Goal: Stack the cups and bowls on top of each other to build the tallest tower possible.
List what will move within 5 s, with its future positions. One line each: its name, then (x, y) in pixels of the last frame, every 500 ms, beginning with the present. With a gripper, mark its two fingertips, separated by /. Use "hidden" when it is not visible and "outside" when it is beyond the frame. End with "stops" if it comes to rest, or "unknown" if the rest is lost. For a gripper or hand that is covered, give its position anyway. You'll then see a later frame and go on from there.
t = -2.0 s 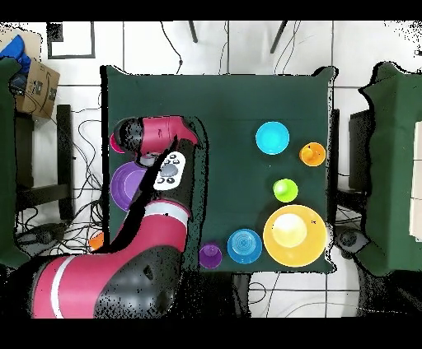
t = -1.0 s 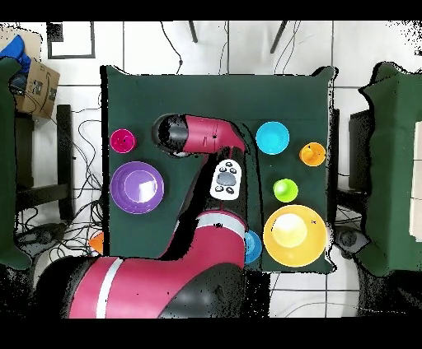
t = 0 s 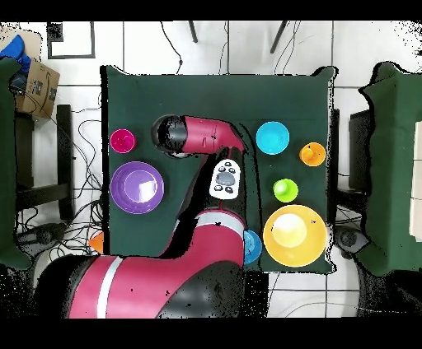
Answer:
gripper: (193, 136)/(193, 136) (193, 139)/(193, 139) (193, 141)/(193, 141) (193, 140)/(193, 140) (193, 140)/(193, 140) (193, 140)/(193, 140) (187, 138)/(199, 141) (187, 137)/(198, 141) (182, 129)/(194, 133) (186, 117)/(199, 122) (193, 106)/(207, 112)

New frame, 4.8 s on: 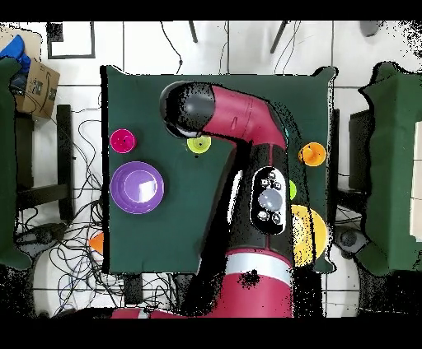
gripper: (191, 109)/(205, 115) (196, 106)/(210, 112) (214, 103)/(227, 109) (227, 111)/(239, 117) (229, 116)/(241, 121) (226, 118)/(238, 122) (229, 106)/(241, 111) (230, 103)/(242, 107) (245, 108)/(257, 112) (263, 111)/(276, 114) (269, 114)/(281, 118)

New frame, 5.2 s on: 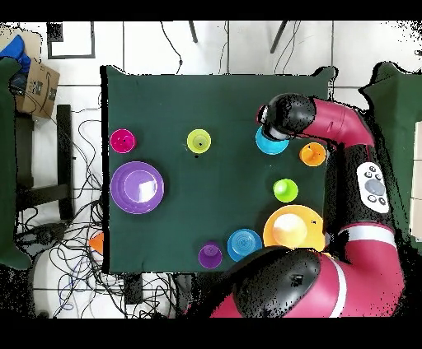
cyan cup: (272, 138) (272, 138) (272, 138) (272, 138) (272, 138) (272, 138) (273, 139) (275, 139) (274, 138) (268, 135) (258, 129)
gripper: (265, 117)/(277, 120) (258, 127)/(269, 130) (253, 132)/(265, 136) (247, 136)/(258, 139) (244, 136)/(256, 140) (245, 136)/(256, 139) (250, 137)/(257, 139) (260, 131)/(260, 131) (260, 131)/(260, 131) (254, 128)/(254, 128) (243, 121)/(243, 121)

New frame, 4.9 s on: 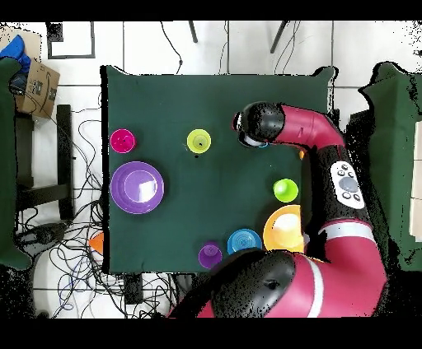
cyan cup: (261, 130) (246, 124) (236, 136) (235, 143) (233, 138) (227, 125) (213, 115) (205, 112) hidden hidden hidden
gripper: (248, 124)/(248, 124) (231, 116)/(231, 116) (220, 123)/(220, 123) (220, 137)/(220, 137) (220, 131)/(220, 131) (213, 116)/(213, 116) (201, 101)/(201, 101) (193, 99)/(193, 99) (193, 103)/(193, 103) (195, 111)/(195, 111) (194, 117)/(194, 117)

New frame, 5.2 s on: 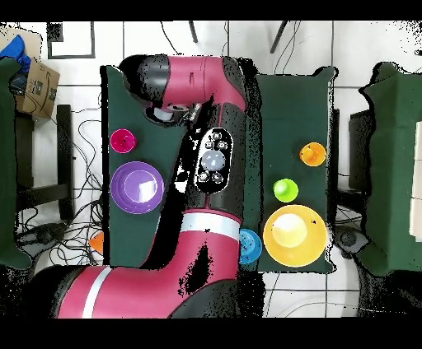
gripper: (192, 116)/(192, 116) (188, 107)/(188, 107) (190, 107)/(190, 107) (190, 115)/(190, 115) (187, 116)/(187, 116) (187, 114)/(187, 114) (192, 120)/(192, 120) (193, 129)/(193, 129) (192, 130)/(192, 130) (189, 136)/(189, 136) (188, 136)/(188, 136)

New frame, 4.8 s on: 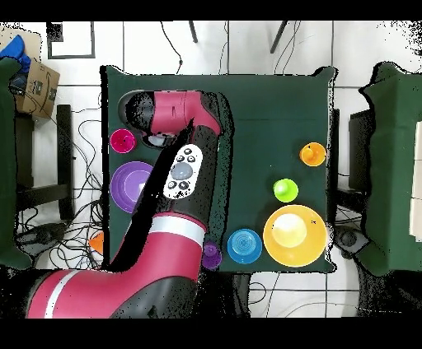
gripper: (189, 137)/(189, 137) (188, 135)/(188, 135) (188, 129)/(188, 129) (187, 119)/(187, 119) (187, 119)/(187, 119) (187, 120)/(187, 120) (187, 123)/(187, 123) (187, 125)/(187, 125) (187, 129)/(187, 129) stops

